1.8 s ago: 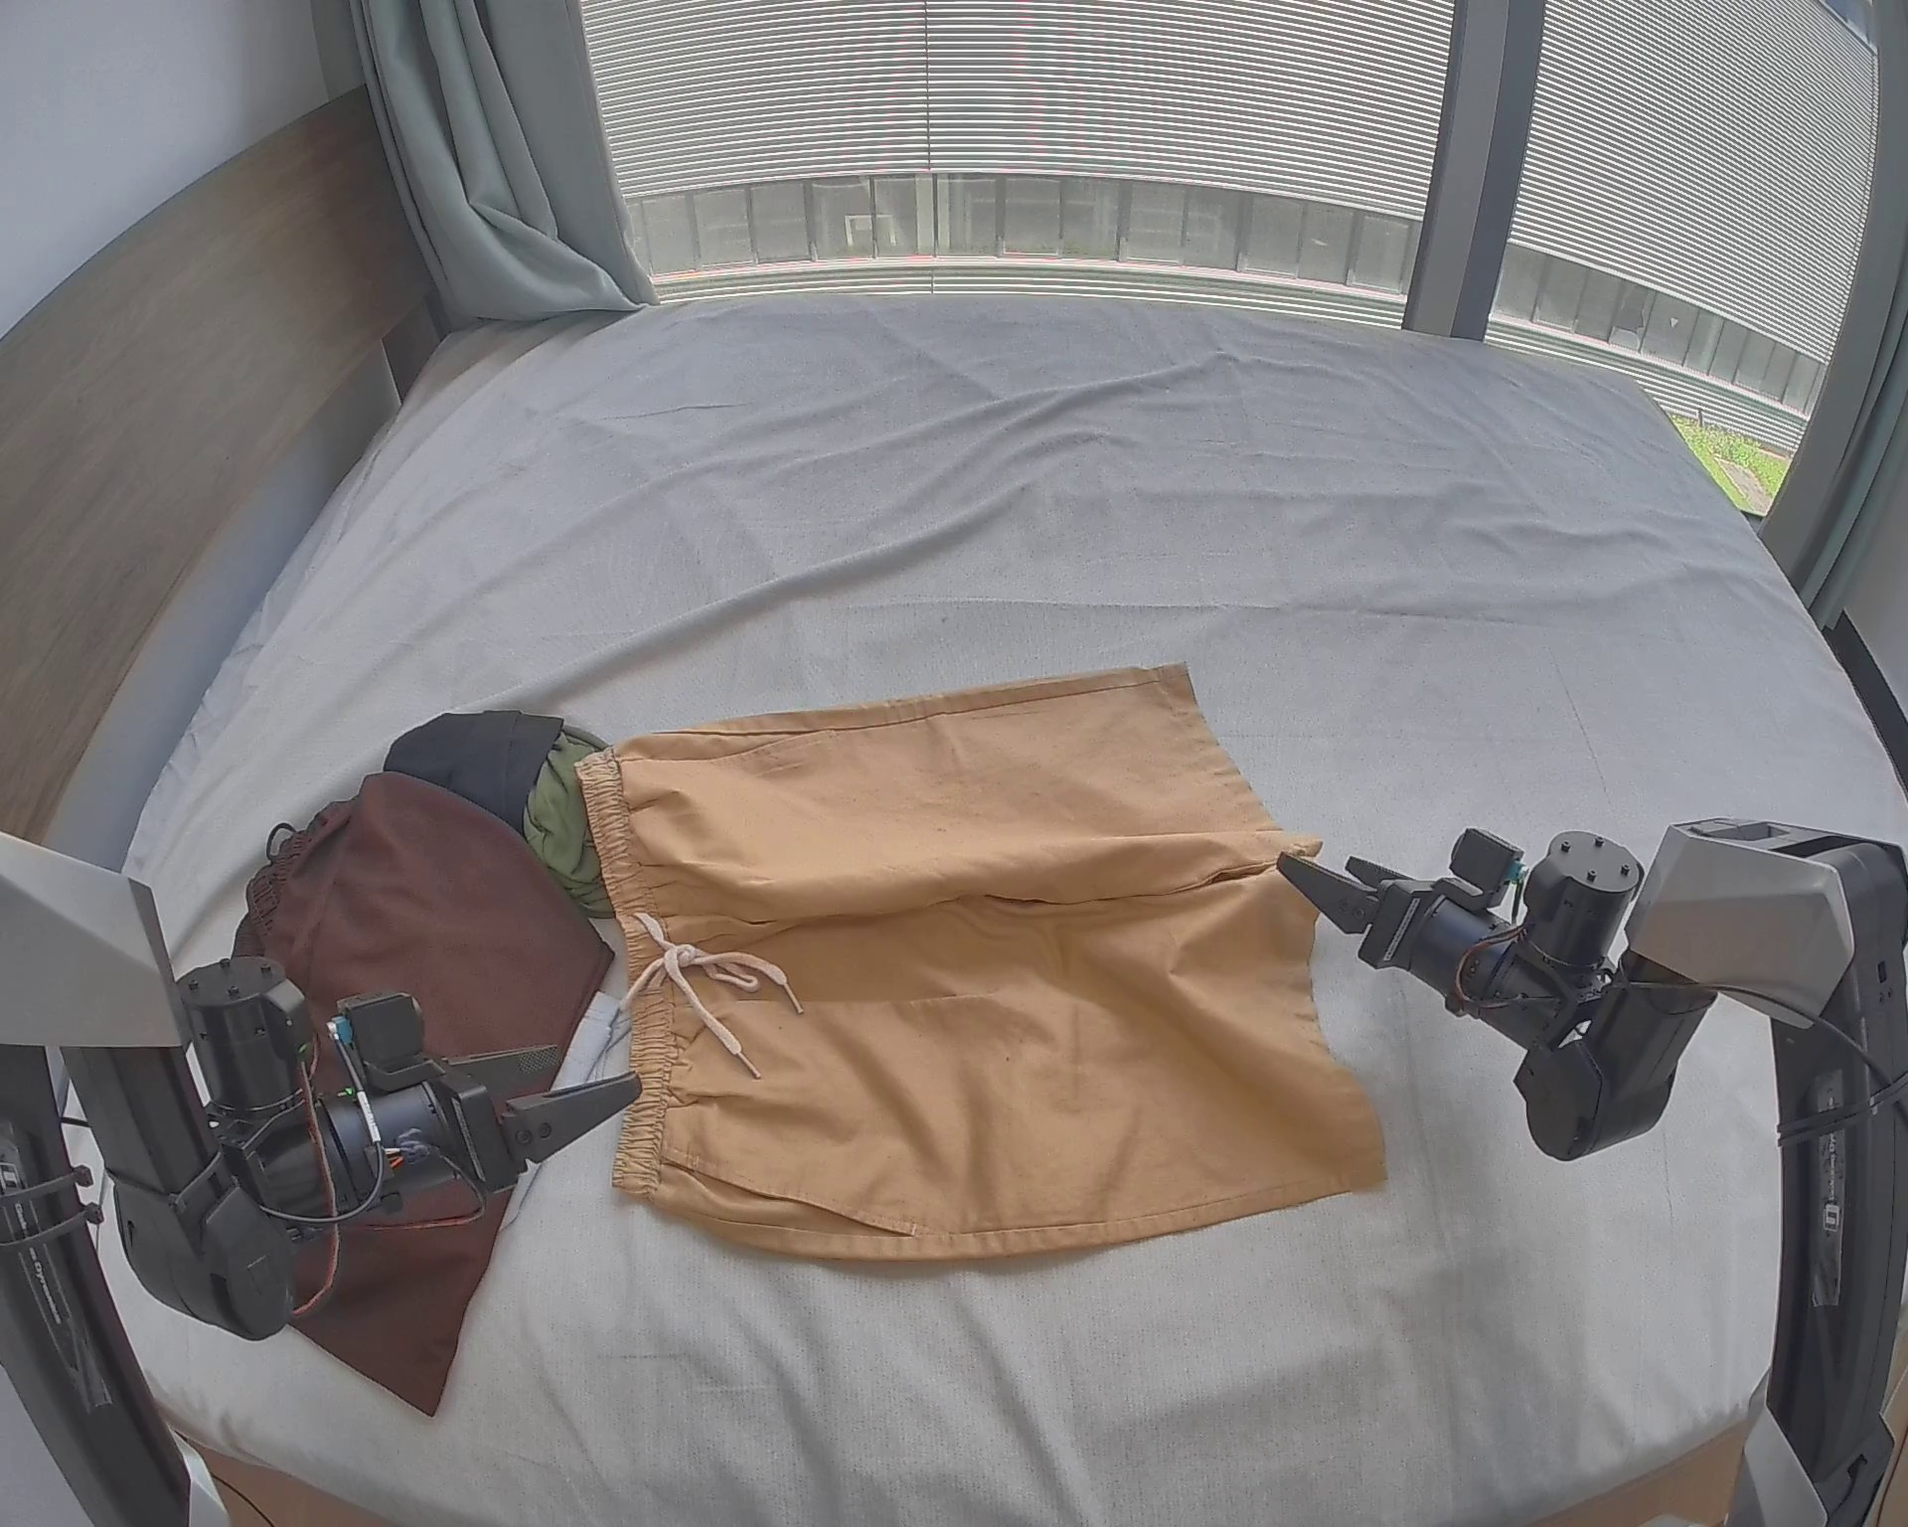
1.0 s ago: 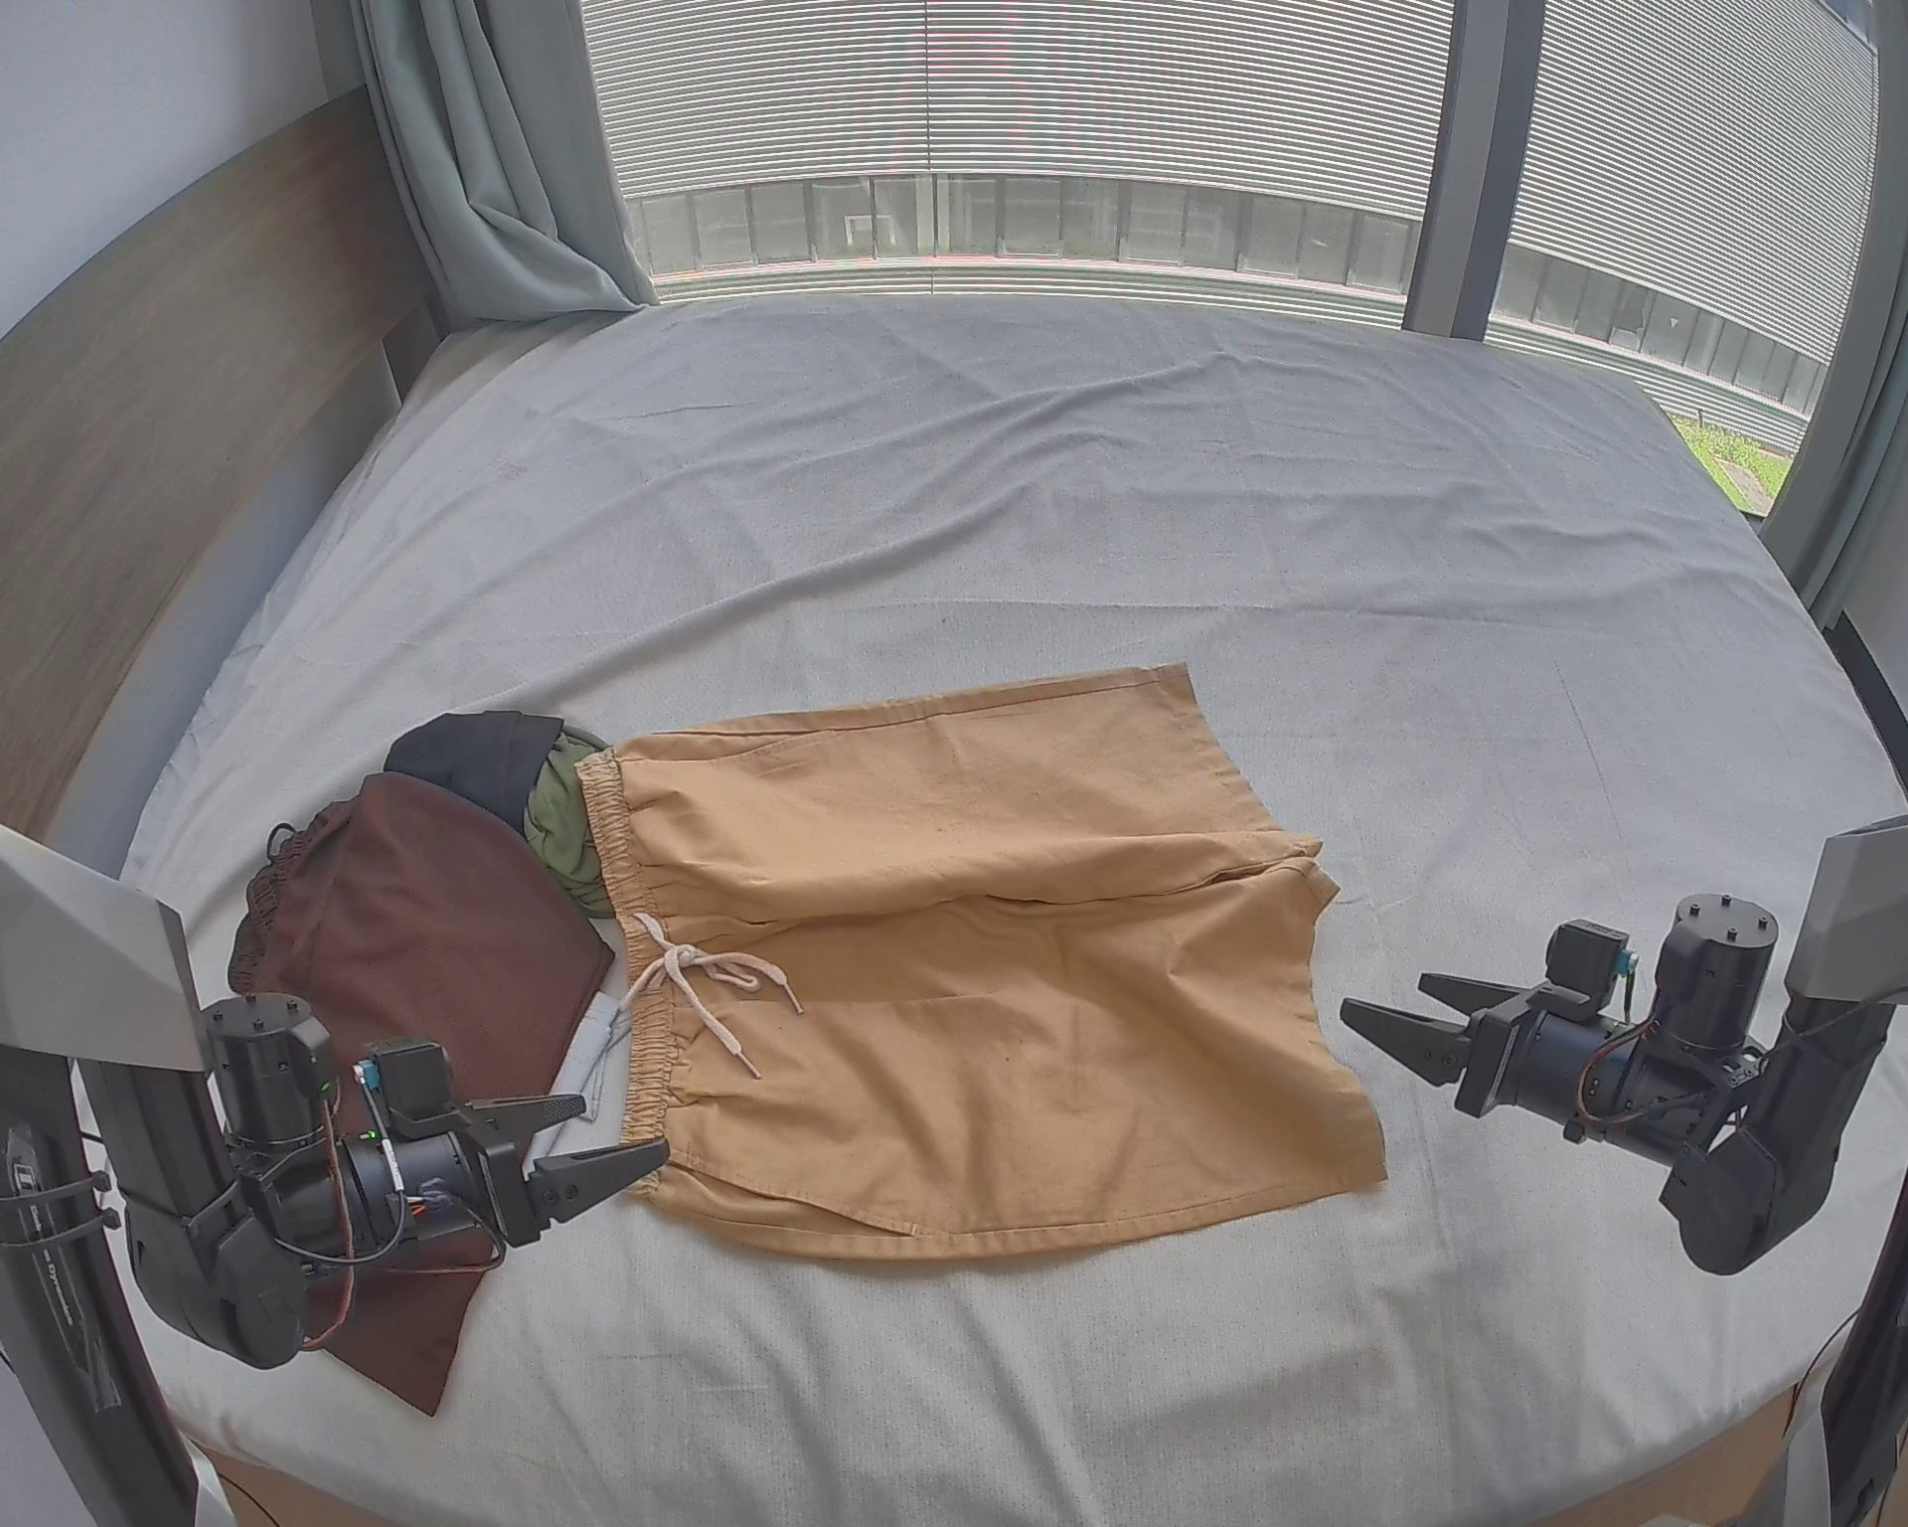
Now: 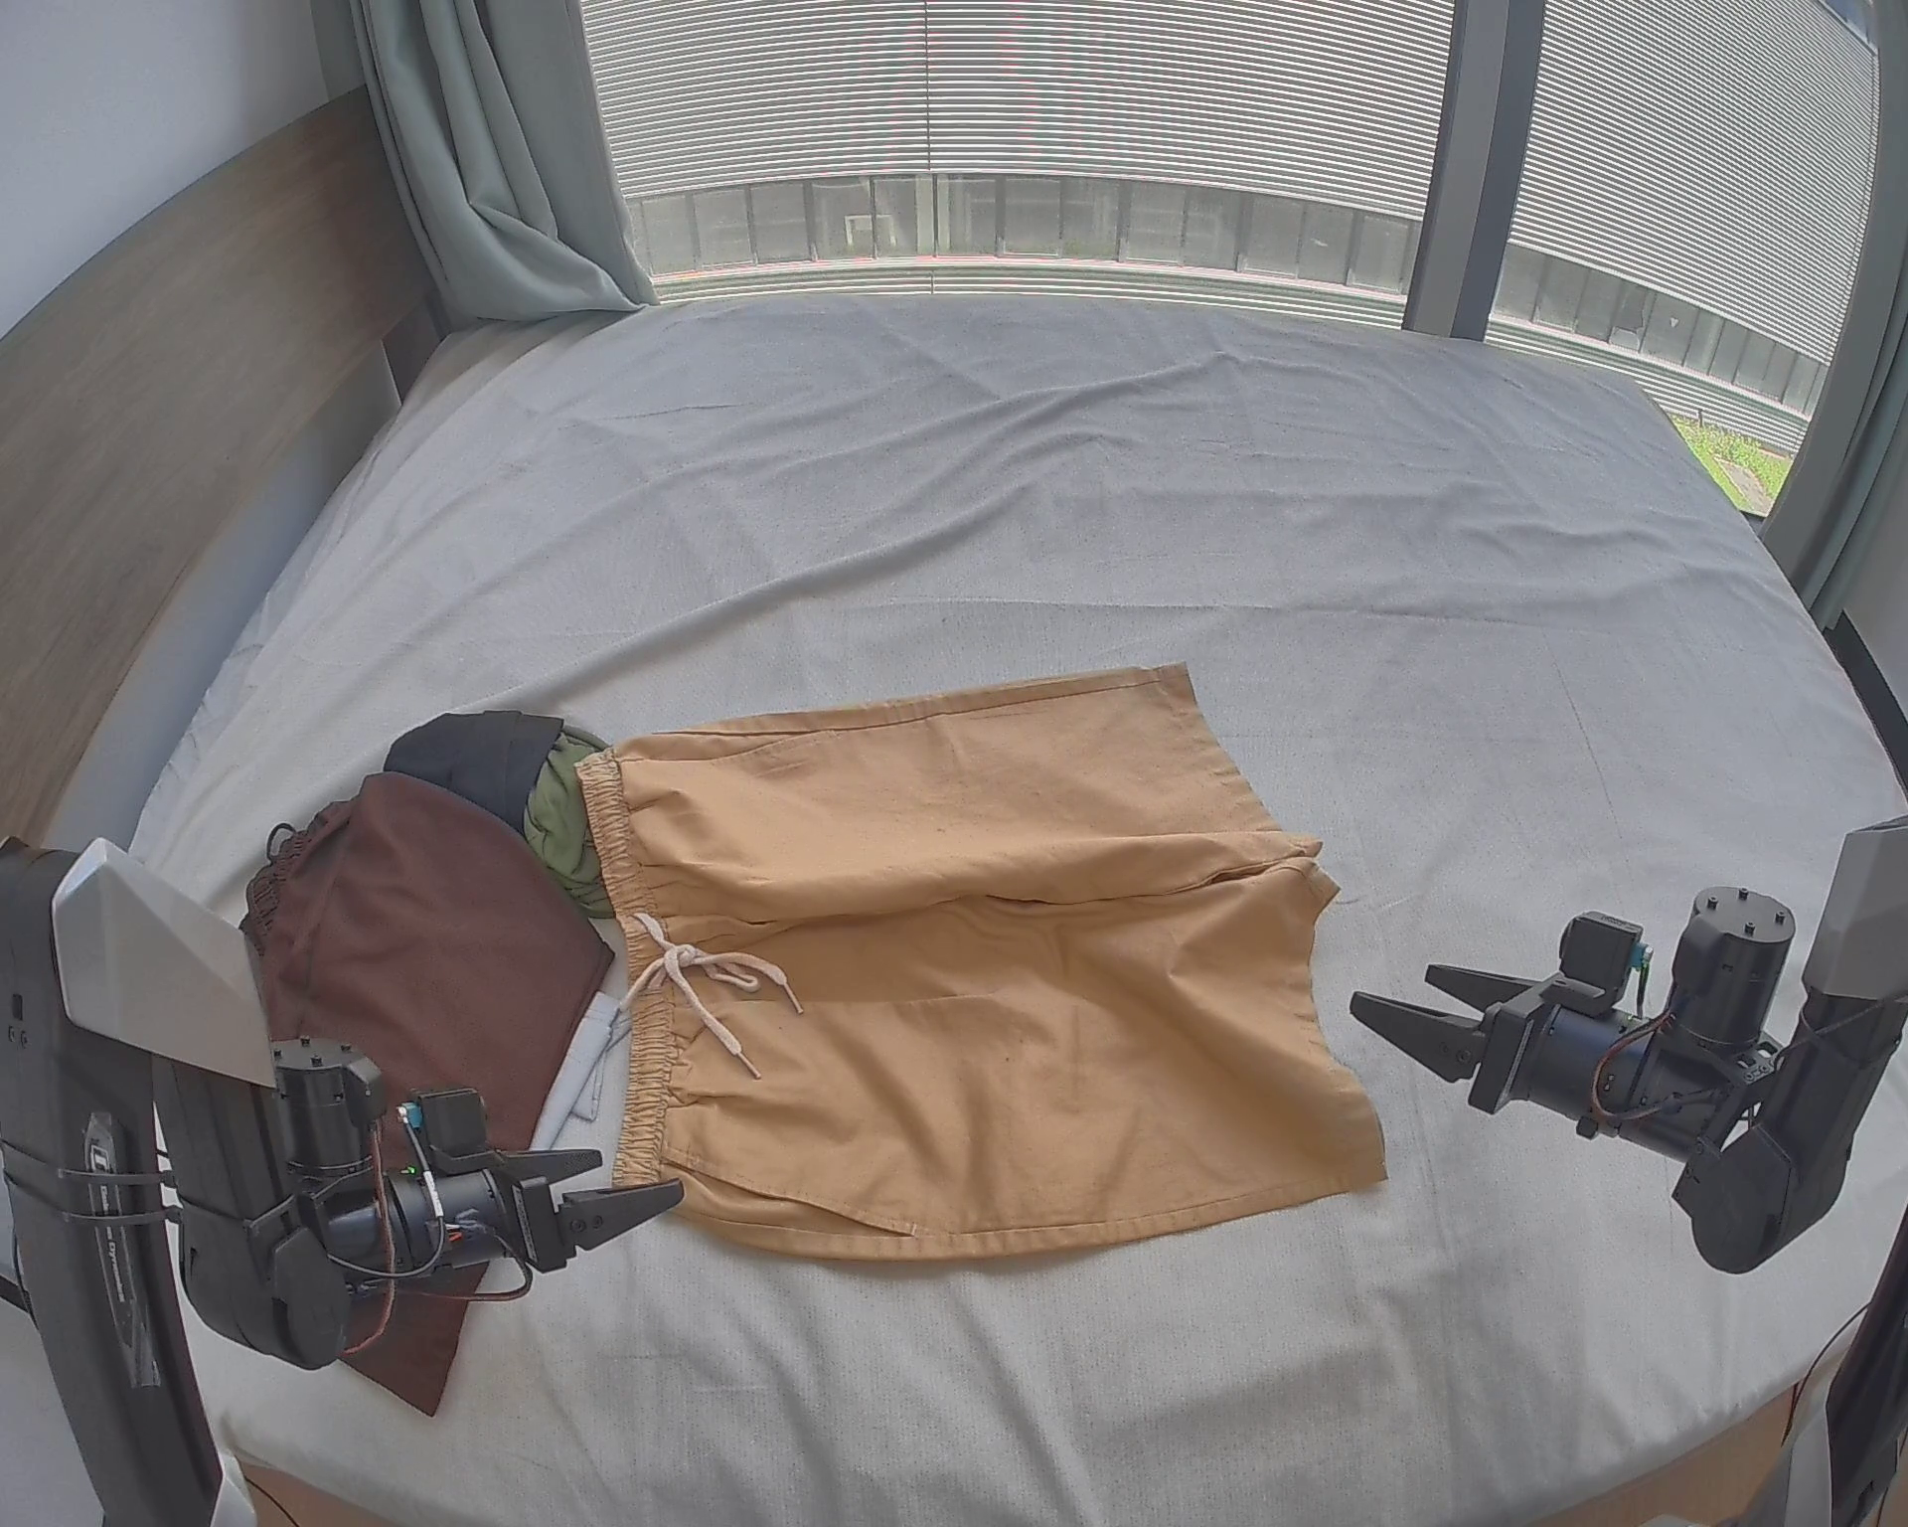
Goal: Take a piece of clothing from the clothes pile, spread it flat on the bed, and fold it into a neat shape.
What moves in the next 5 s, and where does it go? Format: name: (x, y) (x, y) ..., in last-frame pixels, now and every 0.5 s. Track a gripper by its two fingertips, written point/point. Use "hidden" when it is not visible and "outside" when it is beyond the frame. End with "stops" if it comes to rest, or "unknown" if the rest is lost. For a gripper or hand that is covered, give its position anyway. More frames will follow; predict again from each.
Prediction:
tan drawstring shorts: (978, 966) (978, 966) (978, 966) (978, 966) (978, 966) (978, 966) (978, 966) (978, 966) (978, 976) (975, 997) (975, 1012)
robot's left gripper: (601, 1160)/(678, 1192) (611, 1171)/(687, 1191) (625, 1167)/(698, 1164) (664, 1175)/(670, 1175) (662, 1173)/(668, 1172) (662, 1170)/(668, 1170) (662, 1170)/(668, 1170) (662, 1170)/(668, 1169) (662, 1181)/(667, 1181) (629, 1235)/(634, 1236) (625, 1247)/(630, 1248)
robot's right gripper: (1358, 996)/(1431, 968) (1356, 995)/(1430, 967) (1357, 994)/(1431, 967) (1353, 1021)/(1425, 992) (1351, 1130)/(1424, 1094) (1332, 1163)/(1405, 1130) (1310, 1176)/(1383, 1145) (1337, 1156)/(1351, 1151) (1352, 1168)/(1355, 1166) (1362, 1223)/(1366, 1222) (1366, 1244)/(1369, 1242)

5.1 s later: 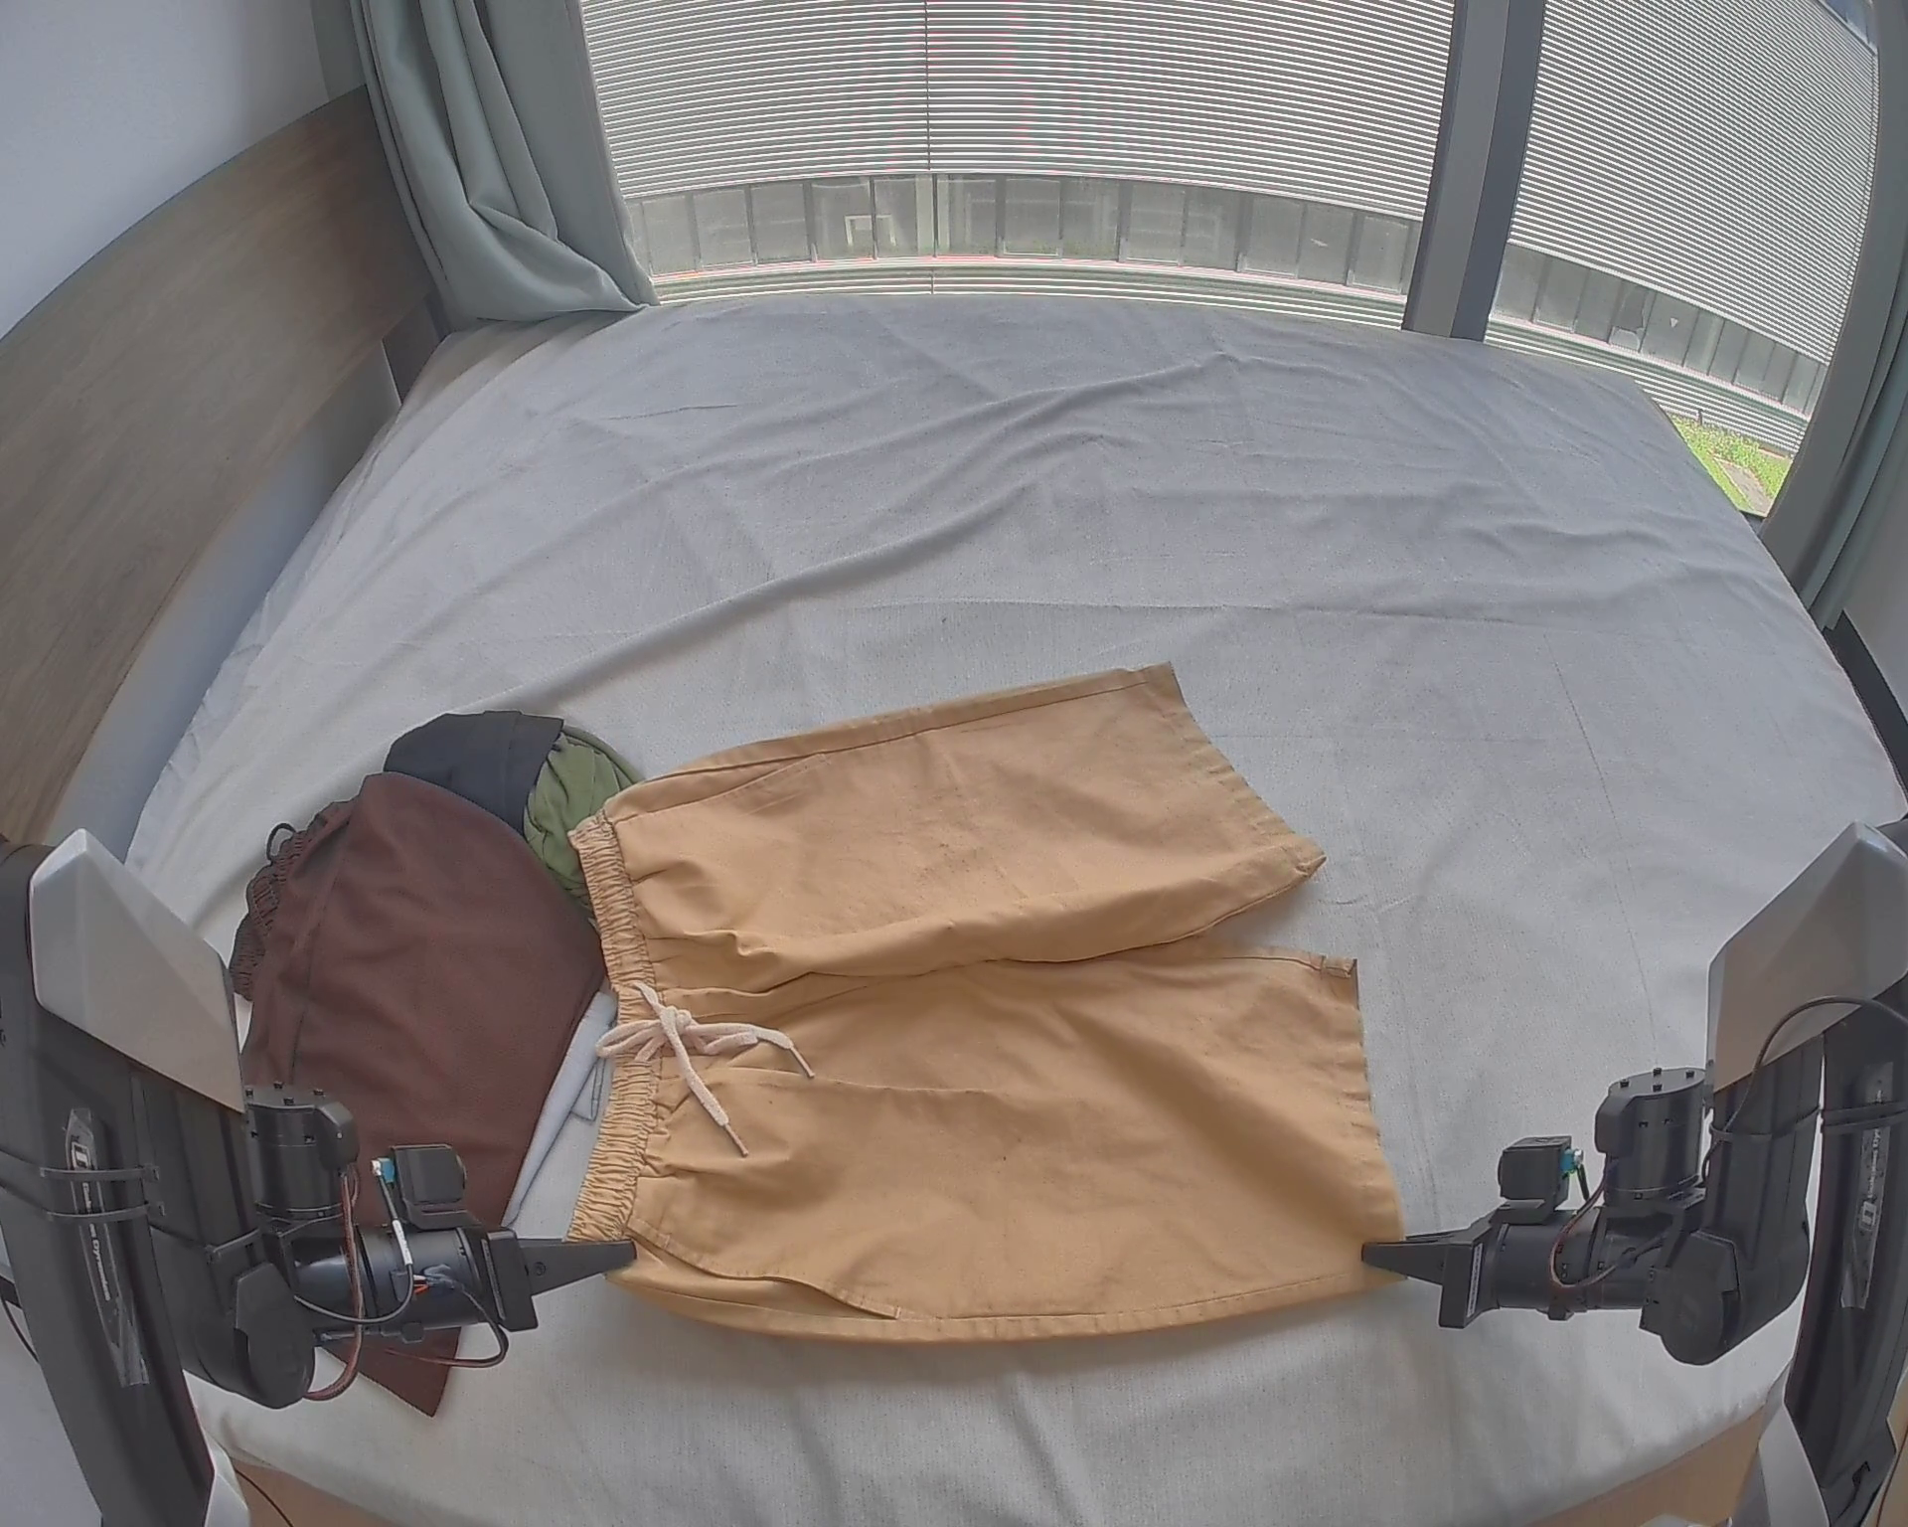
tan drawstring shorts: (975, 1014) (972, 1032) (969, 1038) (967, 1044) (966, 1043) (966, 1036) (966, 1031) (966, 1027) (966, 1013) (966, 987) (954, 937)
robot's left gripper: (625, 1252)/(630, 1254) (621, 1292)/(626, 1295) (618, 1303)/(622, 1306) (600, 1324)/(604, 1329) (610, 1320)/(614, 1325) (612, 1218)/(616, 1221) (610, 1163)/(614, 1167) (610, 1157)/(613, 1160) (594, 1120)/(599, 1122) (587, 1099)/(591, 1101) (568, 1047)/(573, 1048)
robot's right gripper: (1367, 1248)/(1370, 1246) (1374, 1267)/(1377, 1265) (1377, 1266)/(1380, 1263) (1378, 1273)/(1381, 1270) (1376, 1242)/(1379, 1239) (1374, 1170)/(1377, 1168) (1380, 1139)/(1383, 1136) (1382, 1138)/(1385, 1135) (1388, 1129)/(1391, 1125) (1396, 1054)/(1399, 1050) (1379, 932)/(1381, 929)

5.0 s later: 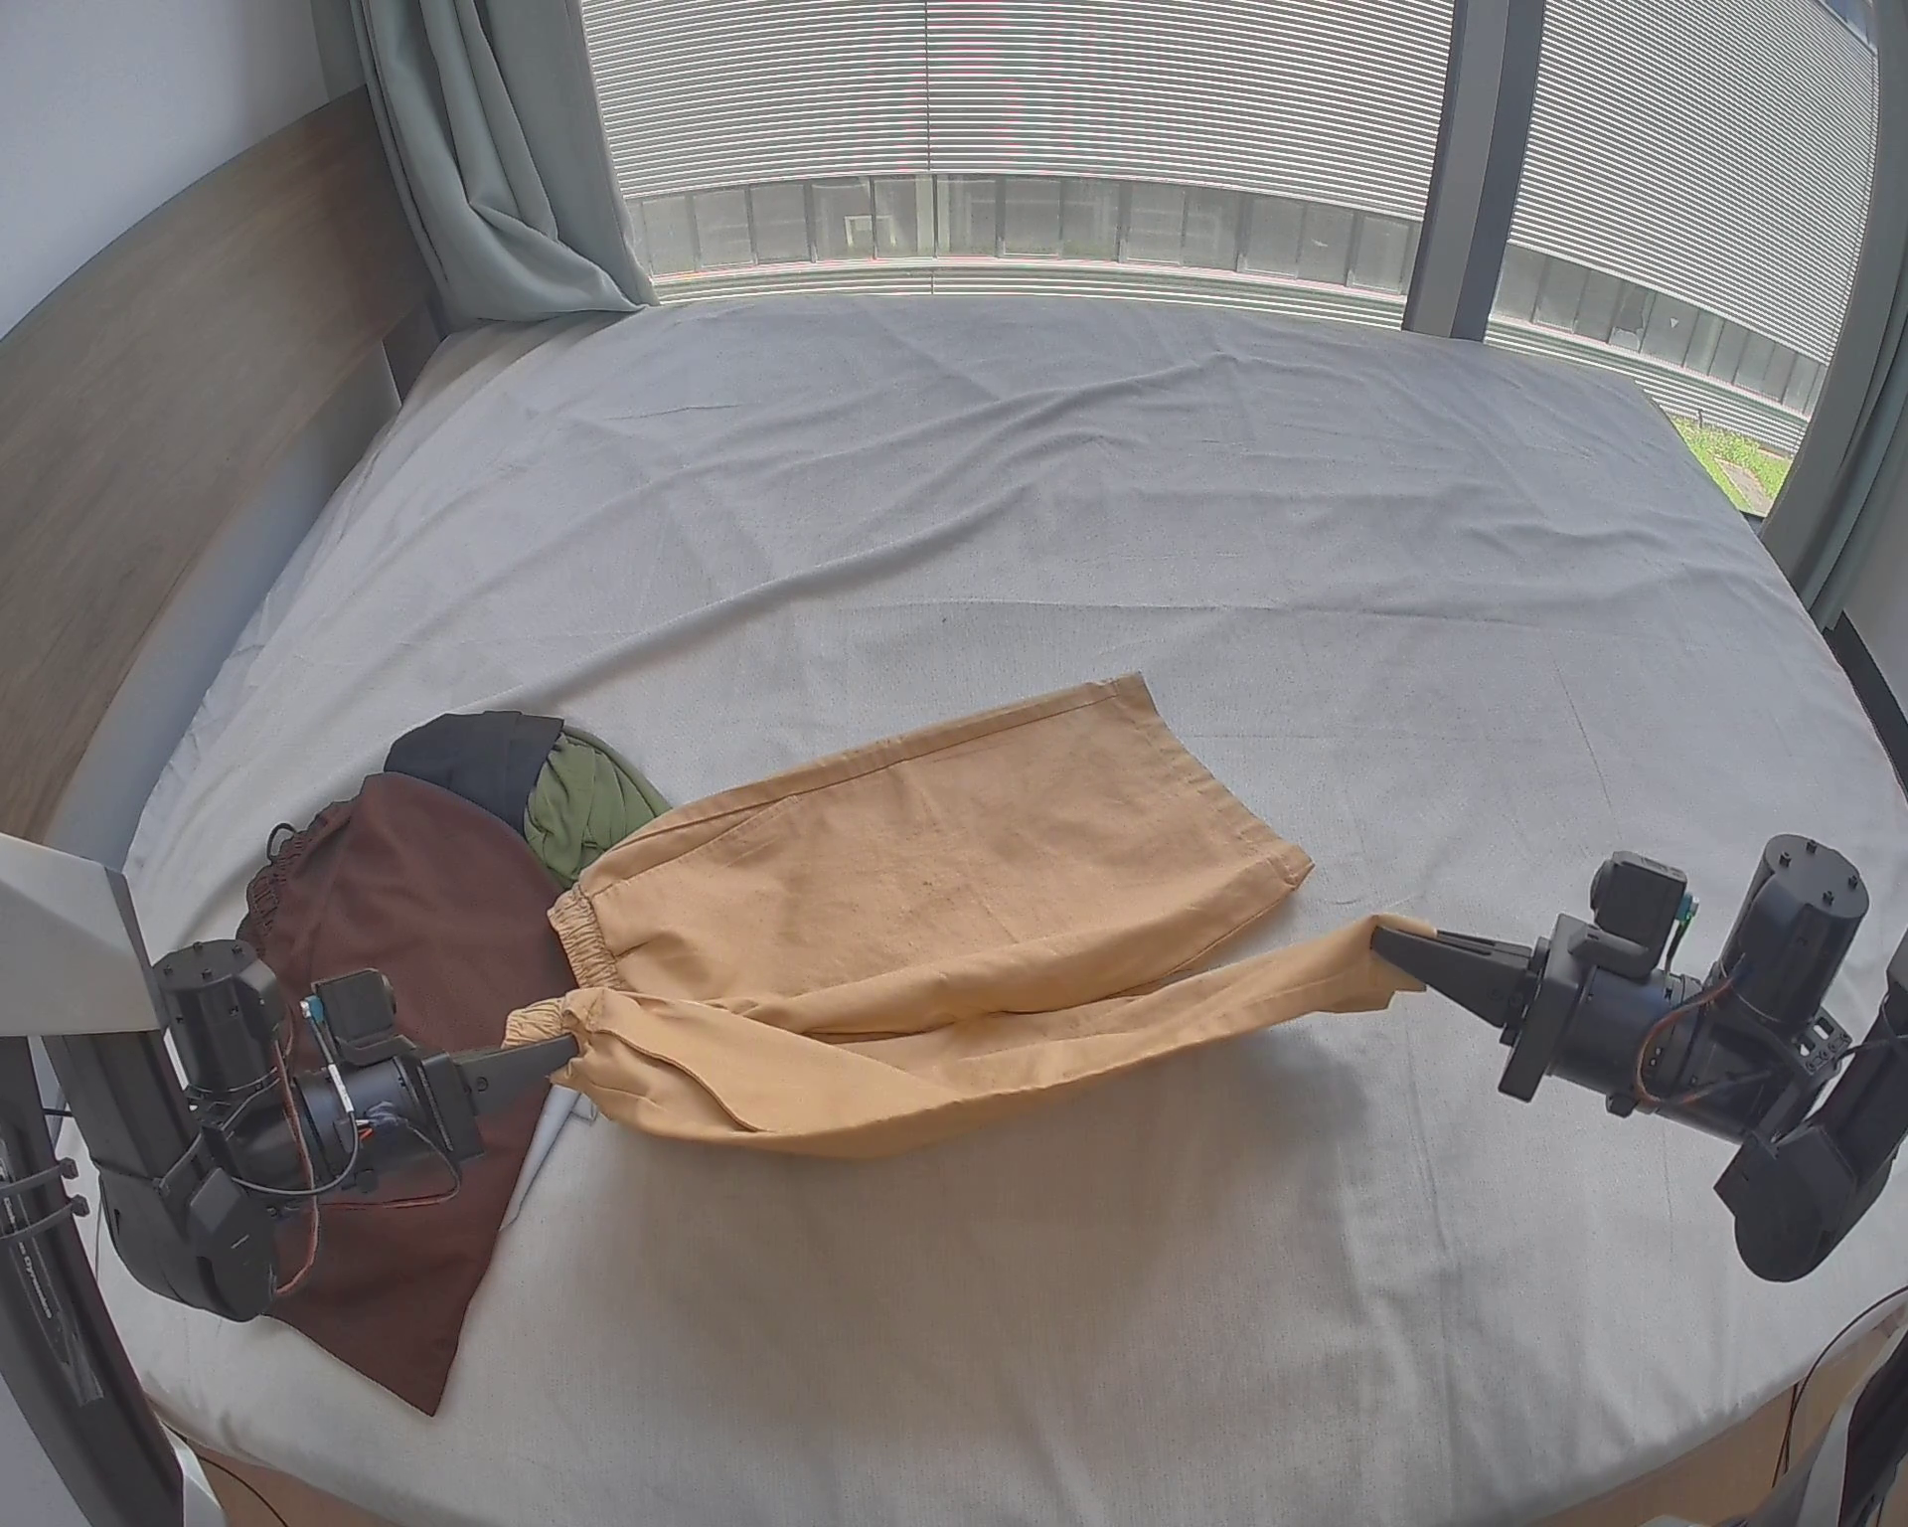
tan drawstring shorts: (954, 937) (954, 917) (954, 904) (950, 895) (945, 889) (941, 883) (935, 886) stops
robot's left gripper: (568, 1047)/(573, 1048) (552, 1006)/(557, 1005) (546, 988)/(551, 987) (541, 965)/(546, 963) (544, 957)/(550, 955) (552, 935)/(557, 932) (570, 930)/(575, 927) (572, 934)/(578, 930) (520, 921)/(588, 876) (517, 910)/(584, 866) (520, 897)/(588, 854)
robot's right gripper: (1379, 932)/(1381, 929) (1349, 848)/(1351, 846) (1317, 772)/(1320, 772) (1287, 691)/(1289, 691) (1275, 666)/(1278, 667) (1246, 641)/(1248, 643) (1219, 667)/(1221, 668) (1201, 666)/(1204, 667) (1170, 658)/(1221, 677) (1147, 678)/(1200, 696) (1144, 726)/(1200, 738)

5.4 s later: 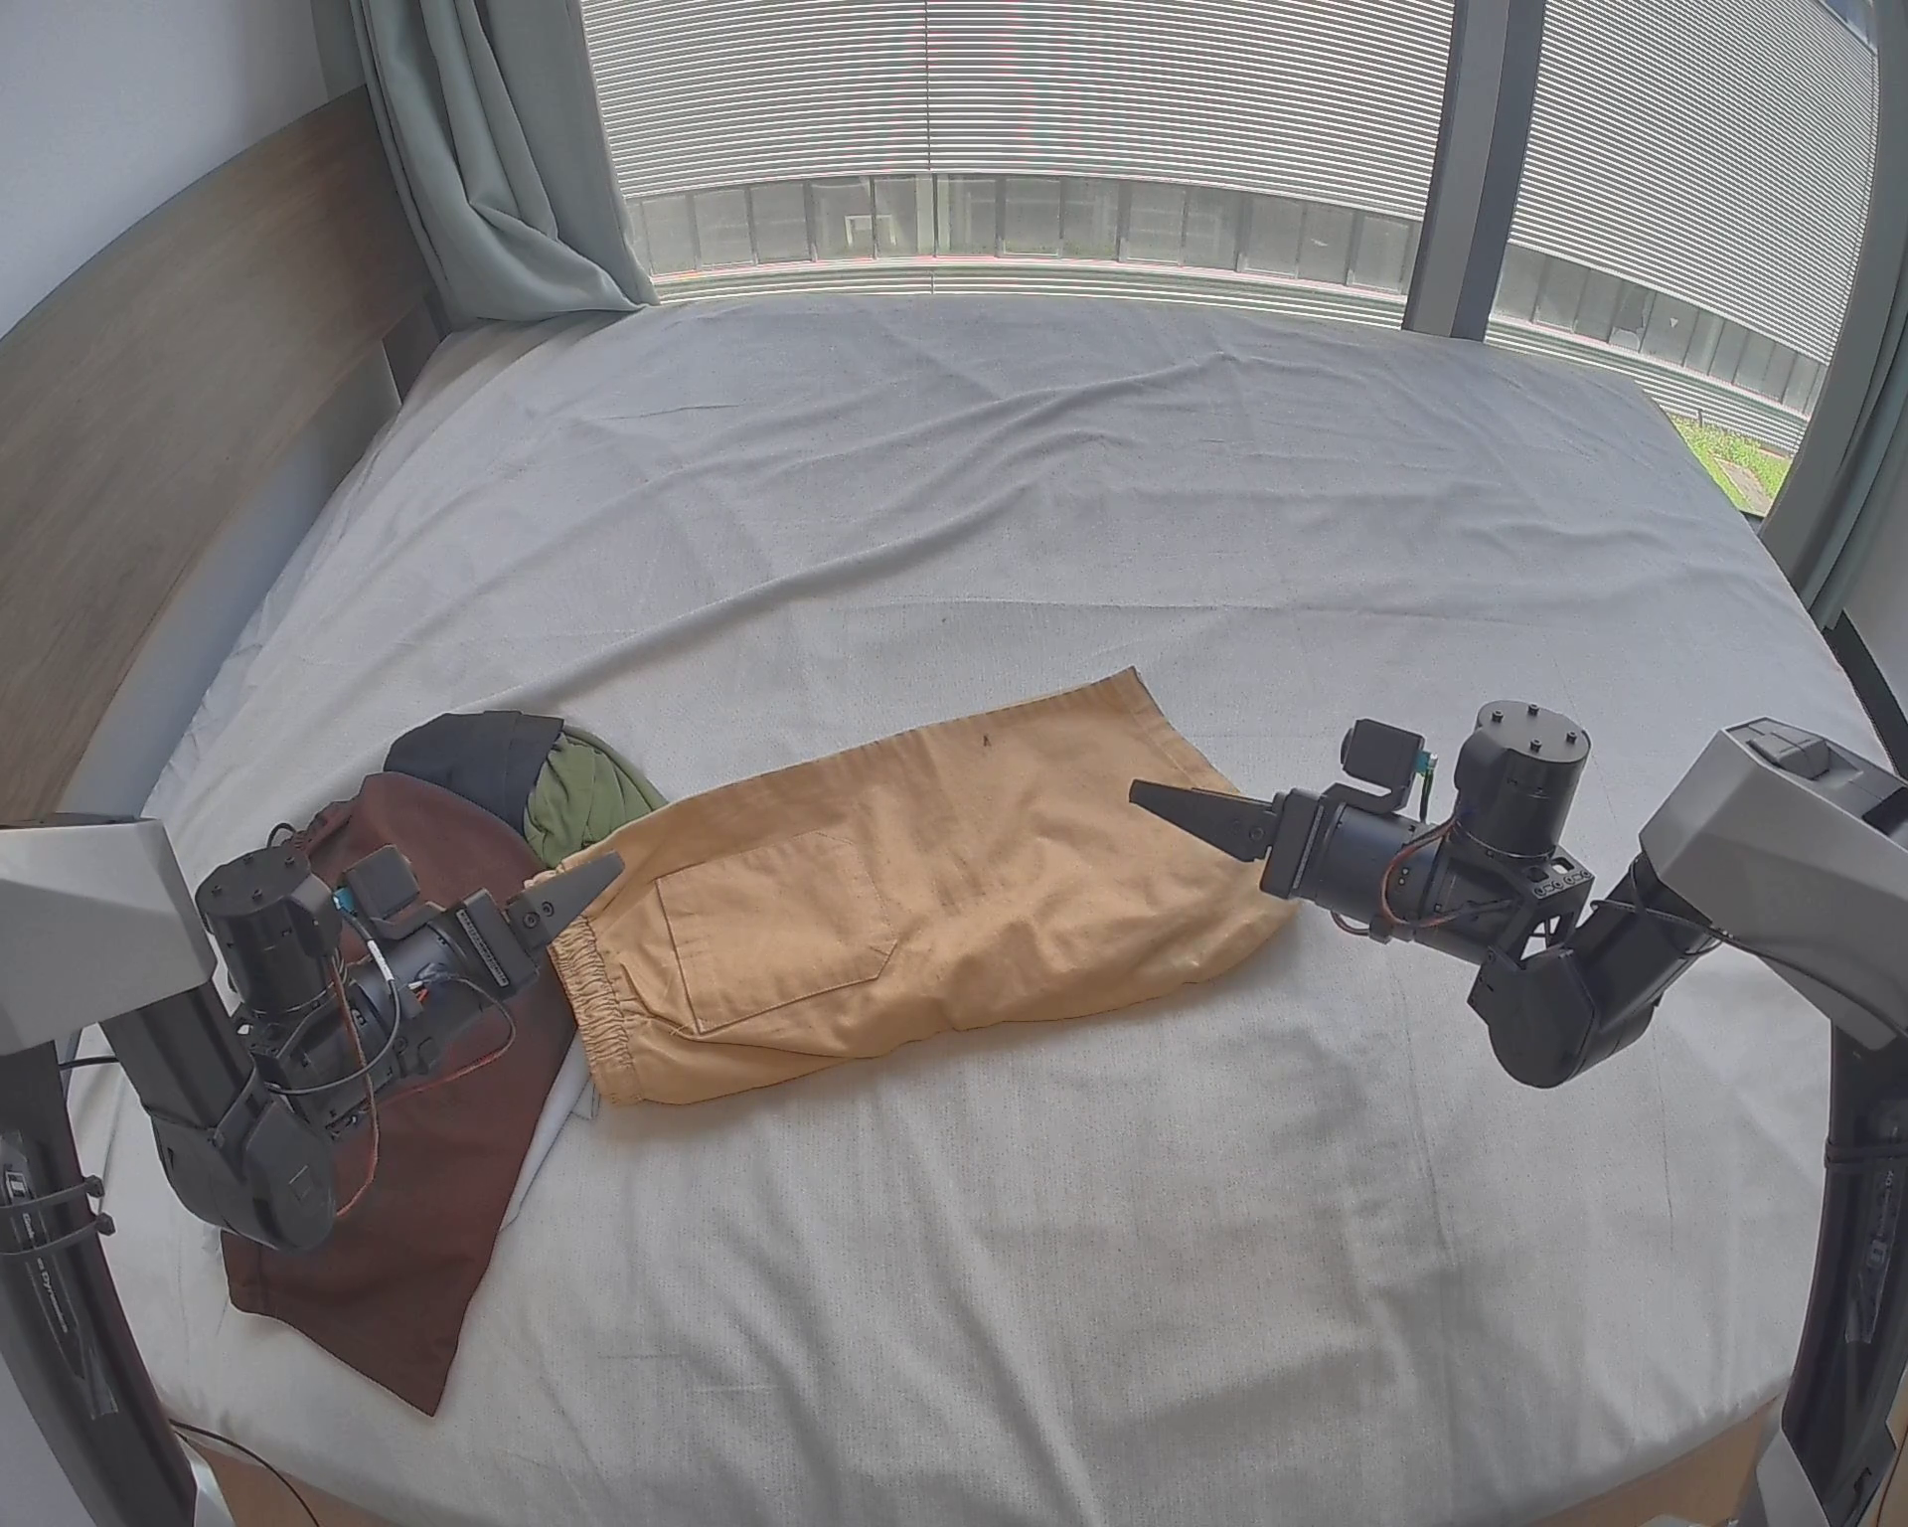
tan drawstring shorts: (924, 892) (924, 892) (924, 892) (924, 892) (924, 892) (924, 892) (924, 892) (926, 894) (928, 897) (930, 901) (975, 959)
robot's left gripper: (545, 906)/(617, 867) (567, 909)/(641, 873) (573, 906)/(658, 888) stops
robot's right gripper: (1139, 784)/(1196, 790) (1154, 852)/(1218, 848) (1160, 912)/(1223, 905) (1165, 954)/(1228, 948) (1163, 981)/(1225, 975) (1143, 984)/(1206, 982) (1076, 964)/(1140, 979) (1060, 946)/(1125, 963) (1092, 957)/(1096, 959) (1099, 976)/(1104, 977) (1135, 1027)/(1140, 1028)

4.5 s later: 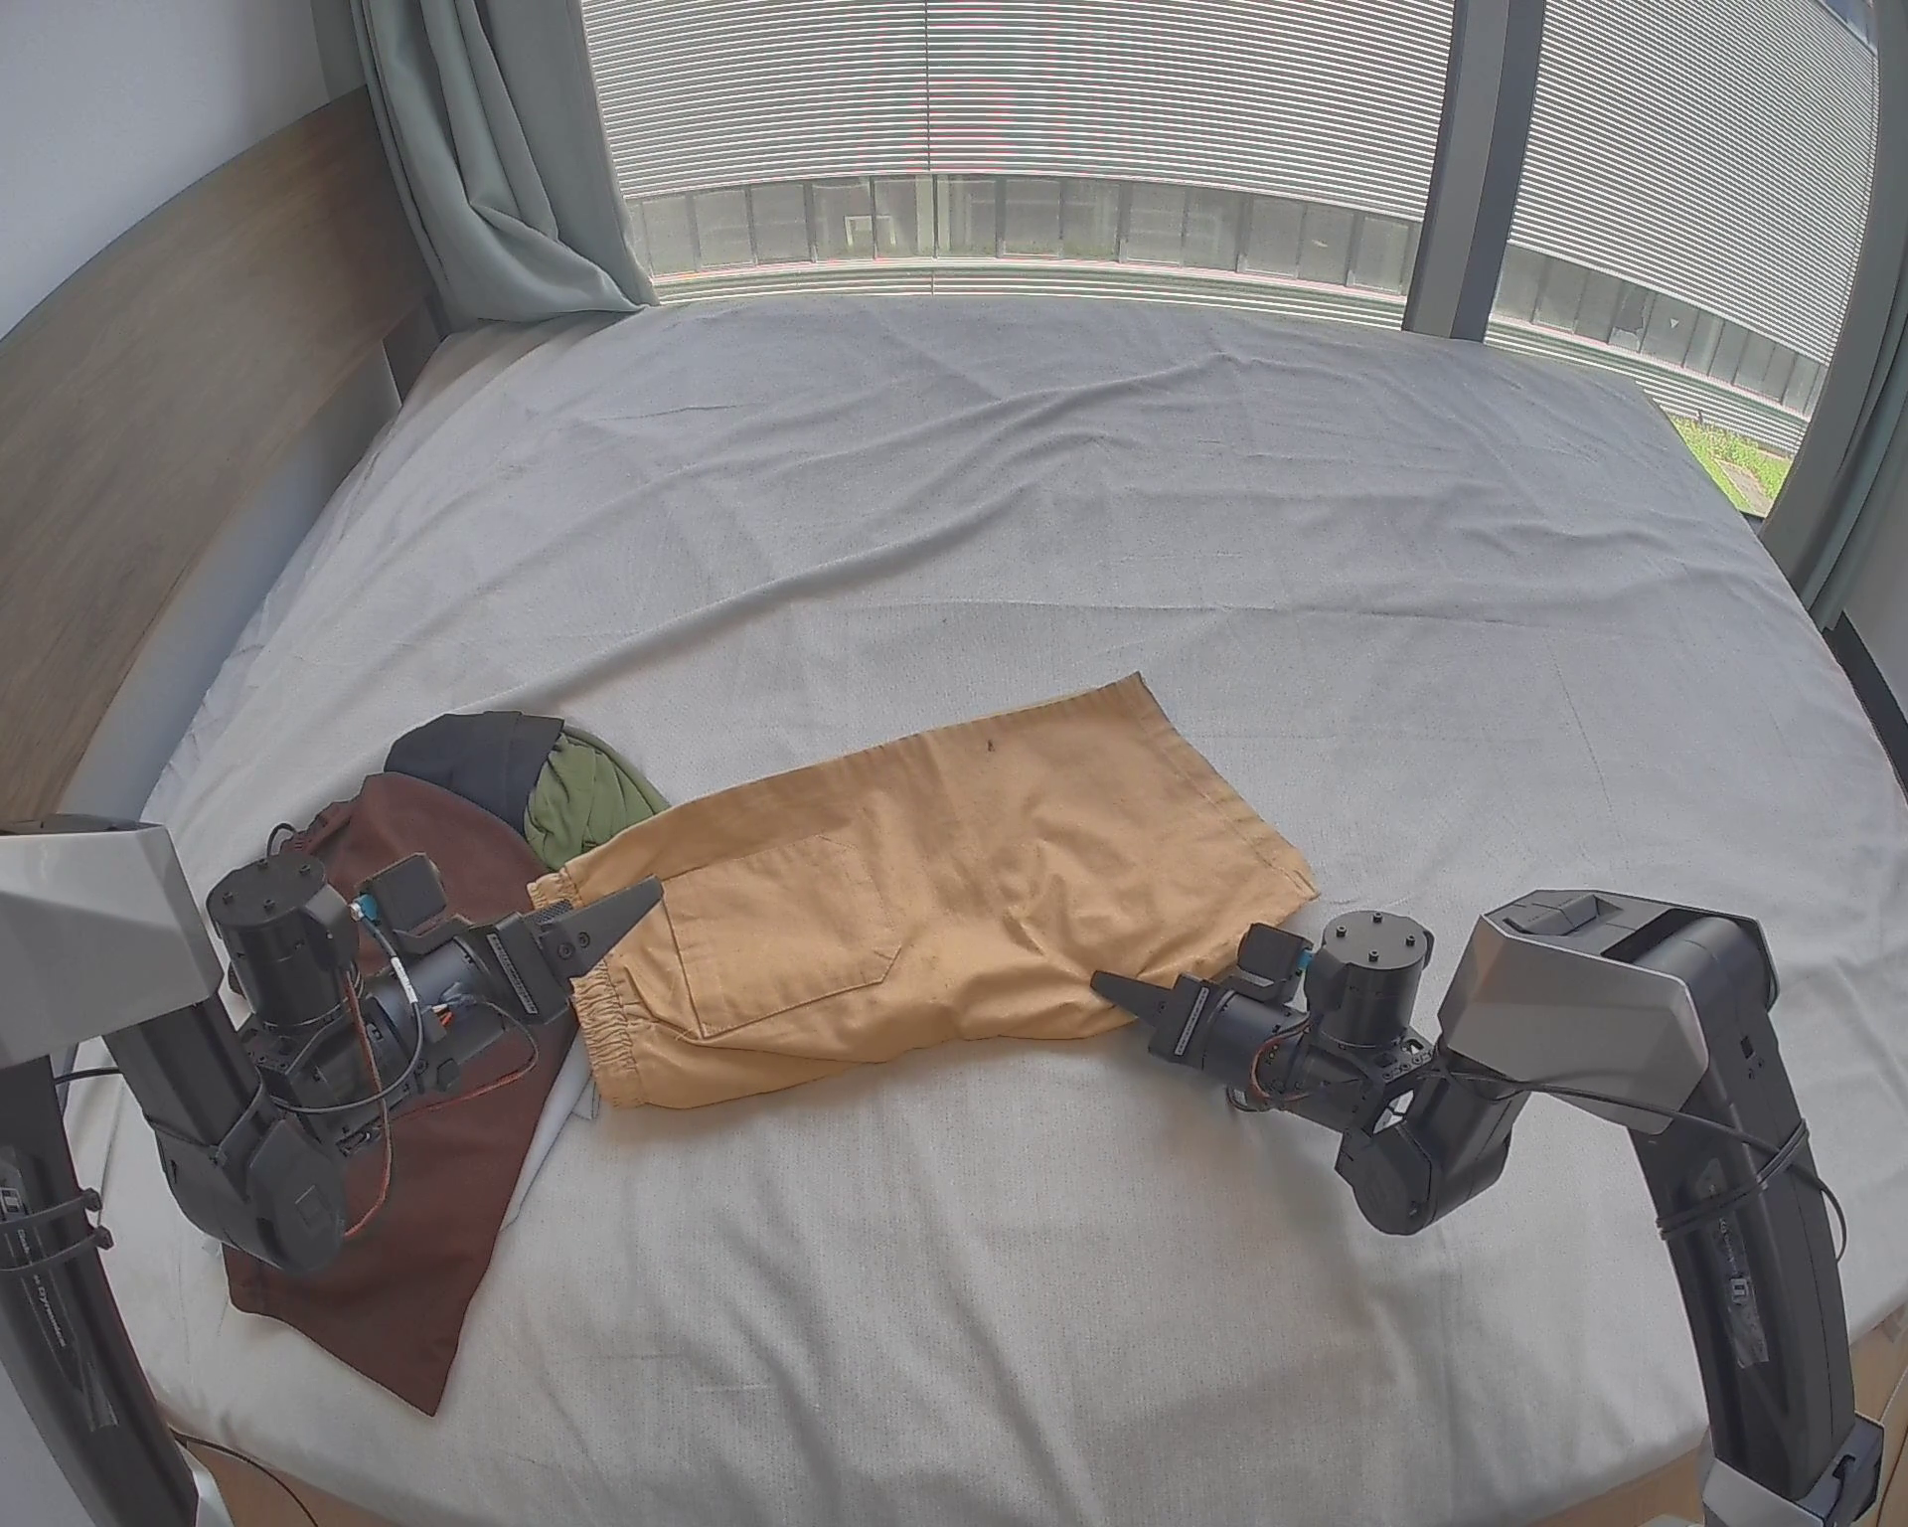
tan drawstring shorts: (930, 901) (975, 959) (1018, 1020) (1049, 1080) (1063, 1106) stops
robot's left gripper: (572, 911)/(657, 892) (572, 914)/(657, 895) (574, 911)/(659, 892) (579, 905)/(663, 888) (573, 879)/(657, 862) (573, 881)/(657, 864) (578, 889)/(662, 874) (582, 891)/(665, 880) (598, 913)/(685, 917) (608, 932)/(693, 938) (622, 999)/(703, 1010)
robot's right gripper: (1099, 976)/(1104, 977) (1135, 1027)/(1140, 1028) (1189, 1131)/(1194, 1131) (1229, 1213)/(1235, 1213) (1234, 1239)/(1240, 1239) (1193, 1286)/(1287, 1280) (1171, 1363)/(1266, 1326) (1167, 1278)/(1249, 1233) (1196, 1226)/(1268, 1177) (1222, 1178)/(1288, 1136) (1223, 1176)/(1290, 1136)

